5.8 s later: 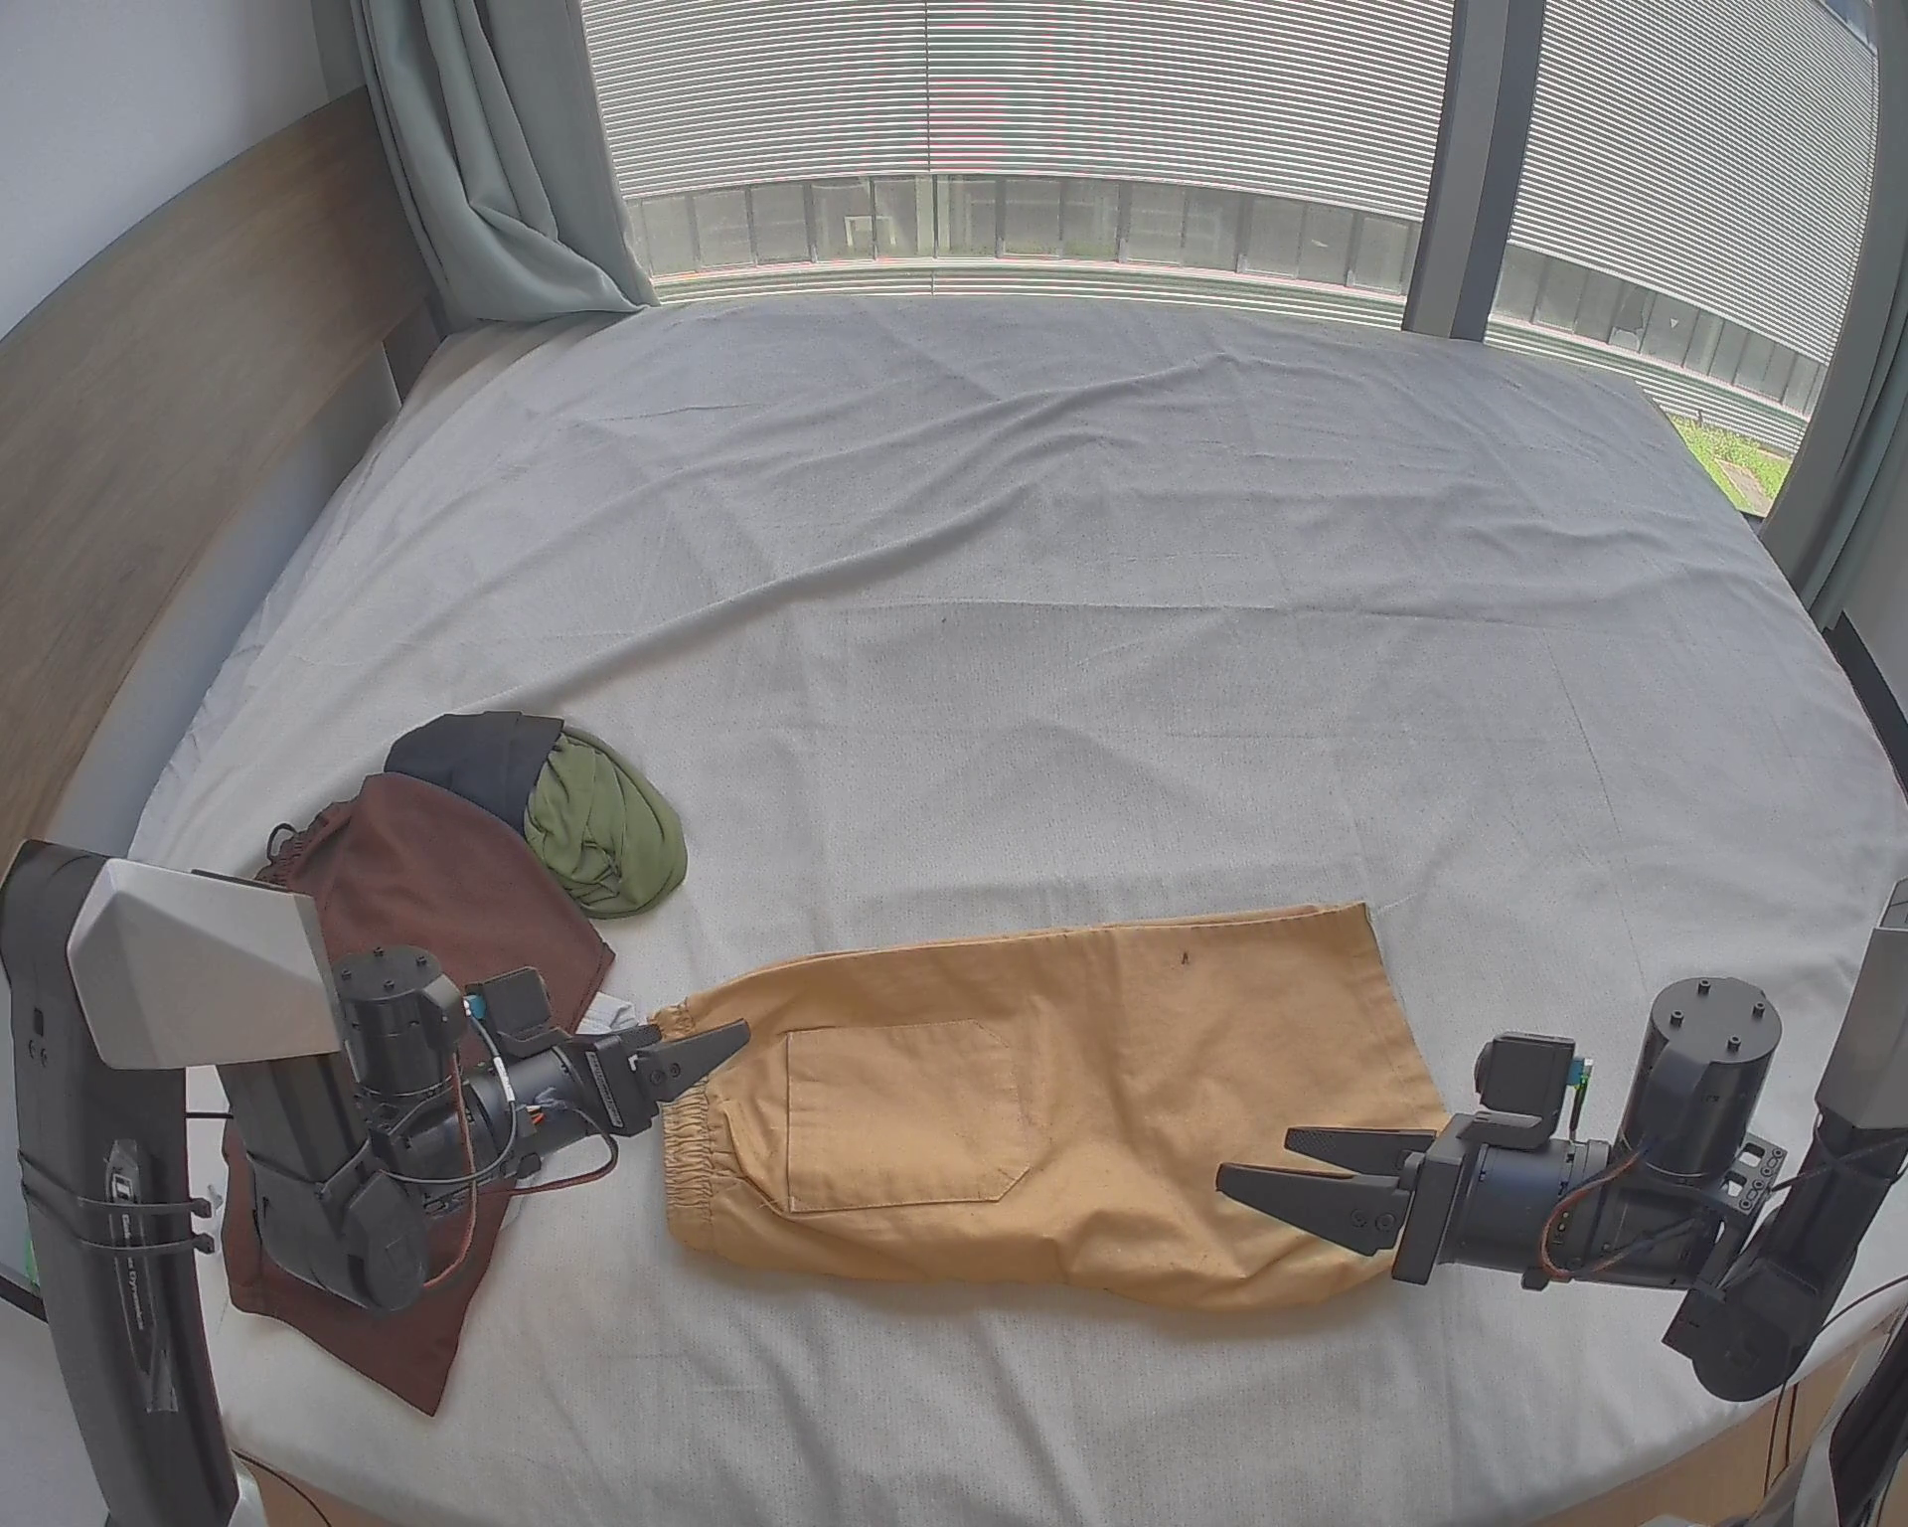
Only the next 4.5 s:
tan drawstring shorts: (1064, 1112) (1064, 1112) (1064, 1112) (1064, 1112) (1064, 1112) (1064, 1112) (1063, 1111) (1062, 1110) (1039, 1108) (1017, 1106)
robot's left gripper: (660, 1033)/(746, 1034) (658, 1046)/(743, 1046) (658, 1121)/(739, 1125) (668, 1171)/(748, 1171) (711, 1202)/(786, 1181) (729, 1171)/(794, 1124) (753, 1158)/(783, 1138) (755, 1156)/(768, 1151) (713, 1125)/(725, 1121) (678, 1100)/(689, 1096)

